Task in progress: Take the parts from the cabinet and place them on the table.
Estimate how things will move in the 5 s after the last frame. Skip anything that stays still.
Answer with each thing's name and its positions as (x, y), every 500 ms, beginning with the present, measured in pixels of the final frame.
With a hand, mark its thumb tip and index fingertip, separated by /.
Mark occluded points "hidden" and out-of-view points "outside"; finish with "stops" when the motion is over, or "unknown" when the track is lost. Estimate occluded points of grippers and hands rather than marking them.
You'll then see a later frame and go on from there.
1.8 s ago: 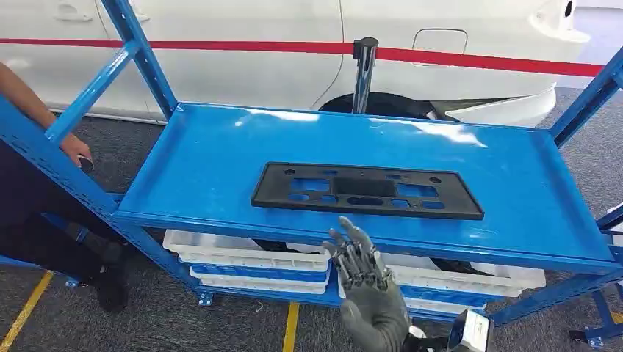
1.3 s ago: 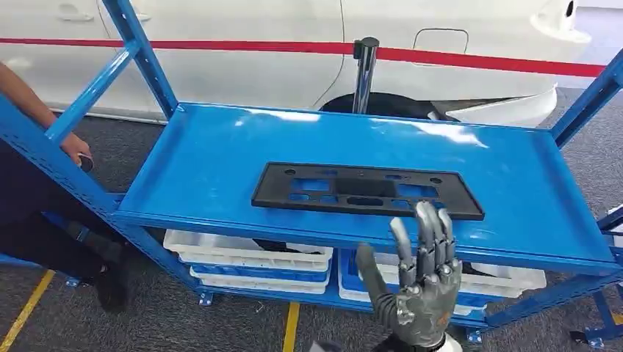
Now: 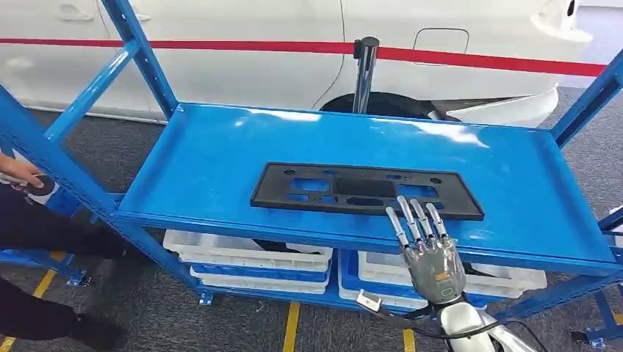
black license plate holder: (366, 191) (366, 191) (366, 191) (366, 191) (366, 191) (366, 191) (366, 191) (366, 191) (366, 191) (358, 194) (344, 202)
right robot hand: (409, 251)/(388, 208) (402, 252)/(379, 210) (395, 251)/(372, 210) (395, 245)/(378, 204) (408, 235)/(397, 191) (409, 230)/(395, 186) (398, 229)/(382, 187) (386, 238)/(367, 195) (385, 238)/(367, 197) (383, 240)/(364, 198) (380, 242)/(361, 200)
human hand on the left: (41, 185)/(45, 176) (26, 192)/(31, 183) (18, 197)/(22, 188) (17, 198)/(22, 189) (16, 200)/(21, 191) (16, 199)/(20, 190) (18, 196)/(21, 188) (19, 193)/(21, 188) (19, 193)/(21, 188) (17, 197)/(19, 191) (14, 202)/(17, 196)

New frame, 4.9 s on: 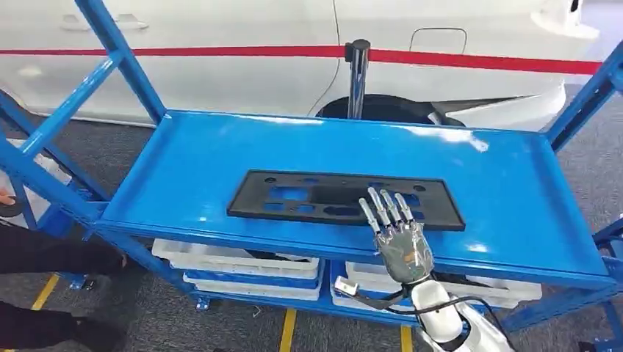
black license plate holder: (346, 199) (336, 213) (345, 223) (347, 203) (353, 169) (347, 143) (292, 151) (236, 160) (270, 135) (362, 88) (372, 90)
right robot hand: (381, 242)/(361, 199) (377, 243)/(358, 202) (366, 248)/(347, 210) (376, 242)/(367, 208) (398, 231)/(405, 202) (410, 226)/(428, 200) (379, 250)/(392, 210) (348, 274)/(357, 221) (337, 255)/(357, 207) (339, 206)/(380, 175) (342, 199)/(384, 167)
human hand on the left: (14, 202)/(17, 196) outside outside outside outside outside outside (10, 234)/(19, 248) outside outside outside

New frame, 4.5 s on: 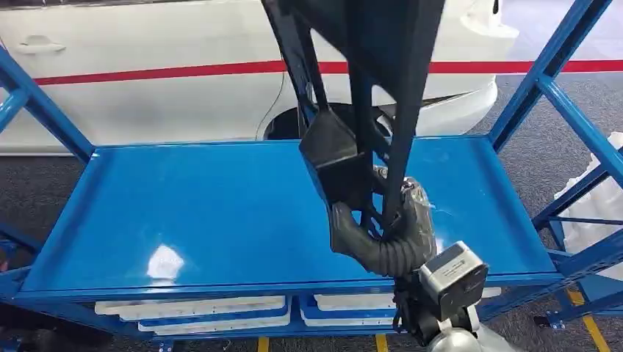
black license plate holder: (362, 88) (372, 90) (383, 92) (401, 92) (419, 92) (441, 96) (476, 115) (491, 127) (488, 131) (495, 132) (506, 136)
right robot hand: (339, 206)/(380, 175) (342, 199)/(384, 167) (346, 195)/(389, 162) (356, 201)/(398, 170) (365, 208)/(407, 178) (380, 217)/(422, 190) (413, 236)/(461, 212) (424, 249)/(477, 226) (422, 256)/(479, 233) (424, 261)/(488, 235) (434, 261)/(502, 241)
human hand on the left: outside outside outside outside outside (18, 192)/(24, 198) outside (43, 158)/(59, 158) (113, 118)/(120, 126) (173, 93)/(180, 101) (214, 83)/(219, 92)

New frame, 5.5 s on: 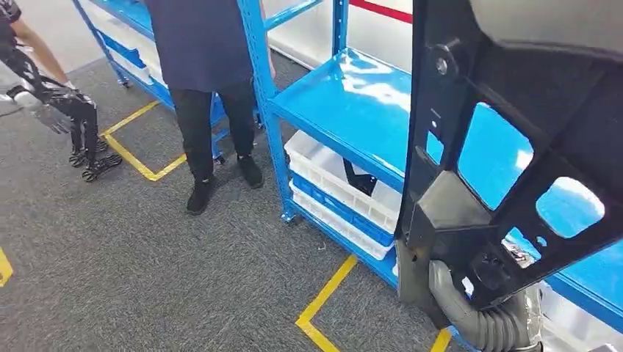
black license plate holder: (506, 138) (509, 138) (509, 136) (510, 134) (502, 131) (503, 130) (501, 129) (494, 126) (499, 127) (503, 128) (509, 127)
right robot hand: (436, 264)/(504, 241) (439, 262)/(508, 243) (439, 259)/(509, 241) (441, 258)/(508, 238) (440, 254)/(502, 229) (442, 251)/(504, 226) (439, 247)/(500, 221) (434, 241)/(489, 216) (440, 241)/(492, 217) (446, 241)/(496, 218) (453, 241)/(504, 221)
human hand on the left: (270, 72)/(273, 80) (295, 75)/(298, 84) outside (386, 76)/(387, 85) outside outside outside outside outside outside outside

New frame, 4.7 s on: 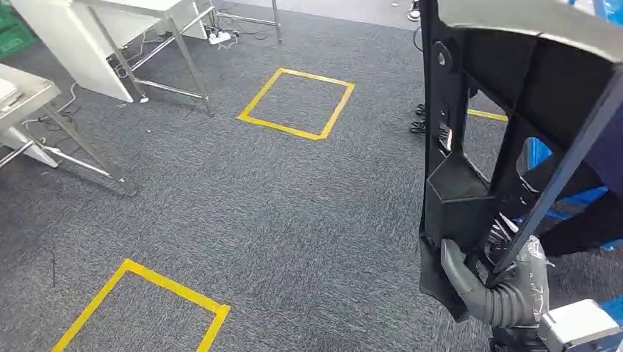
black license plate holder: (504, 128) (512, 126) (514, 128) (514, 128) (496, 134) (472, 139) (442, 140) (411, 141) (439, 145) (462, 148) (466, 150)
right robot hand: (448, 241)/(497, 219) (457, 241)/(508, 222) (459, 240)/(511, 224) (460, 240)/(511, 224) (451, 238)/(498, 216) (438, 234)/(483, 209) (422, 226)/(464, 202) (406, 218)/(445, 195) (427, 223)/(471, 202) (445, 227)/(493, 207) (448, 228)/(497, 209)

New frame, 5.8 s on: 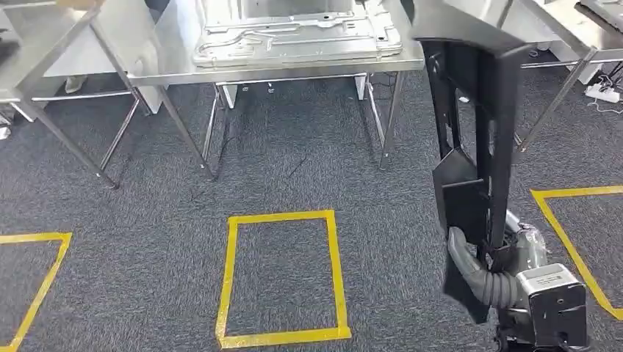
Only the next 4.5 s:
black license plate holder: (472, 154) (473, 155) (475, 156) (482, 152) (485, 154) (499, 128) (512, 103) (501, 88) (435, 104) (380, 128)
right robot hand: (455, 229)/(504, 211) (455, 231)/(506, 213) (457, 231)/(508, 215) (460, 229)/(513, 212) (462, 229)/(516, 214) (490, 208)/(537, 191) (517, 186)/(557, 169) (532, 176)/(550, 148) (490, 186)/(486, 141) (428, 194)/(433, 148)

